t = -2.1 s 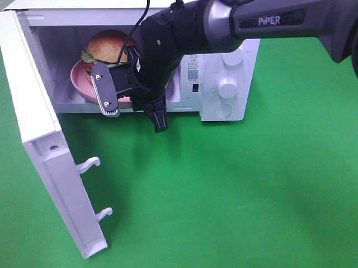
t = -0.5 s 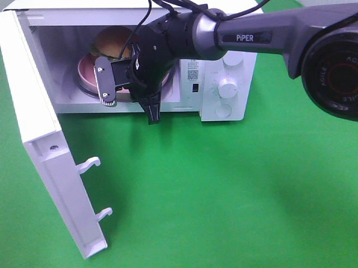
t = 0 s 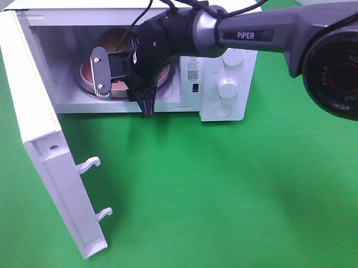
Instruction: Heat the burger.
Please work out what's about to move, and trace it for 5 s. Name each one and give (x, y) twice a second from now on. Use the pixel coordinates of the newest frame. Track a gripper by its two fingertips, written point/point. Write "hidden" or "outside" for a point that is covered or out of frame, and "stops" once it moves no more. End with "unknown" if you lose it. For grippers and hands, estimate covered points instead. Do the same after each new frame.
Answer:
right gripper: (133, 84)/(133, 92) (135, 70)/(138, 103) (141, 63)/(144, 105) (148, 60)/(150, 104) (162, 67)/(164, 113) (184, 89)/(184, 136) (220, 116)/(216, 163) (281, 139)/(272, 187) (330, 164)/(317, 214) (357, 184)/(342, 234) outside

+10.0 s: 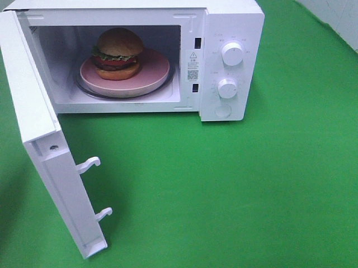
white microwave door: (47, 127) (47, 127) (89, 105) (111, 77) (113, 71) (114, 69) stops
left gripper: outside (8, 86)/(11, 88) (50, 83)/(54, 84) (95, 69)/(99, 70) (129, 52)/(134, 53) (160, 51)/(164, 52) (174, 57)/(178, 58) (179, 94)/(183, 95) (173, 151)/(178, 153) outside outside

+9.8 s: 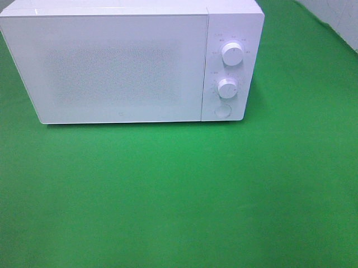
right gripper: outside outside (339, 76)/(357, 88) (334, 81)/(357, 84) (293, 97)/(345, 98) (243, 102)/(295, 102) (228, 100)/(277, 99) (218, 87)/(263, 87) (211, 88)/(253, 88) (209, 88)/(245, 88) (216, 87)/(239, 87)

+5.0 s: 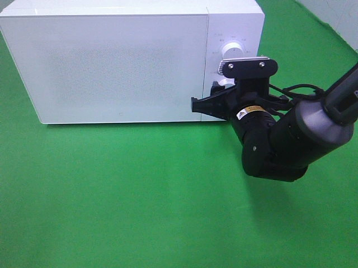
right gripper: (216, 87)/(239, 87) (219, 87)/(237, 87) (220, 84)/(235, 92) (223, 83)/(232, 94) (227, 82)/(229, 96) (229, 81)/(228, 98) (230, 81)/(228, 98) (232, 79)/(230, 102) (237, 77)/(237, 110) (227, 83)/(240, 117) (226, 95)/(251, 113)

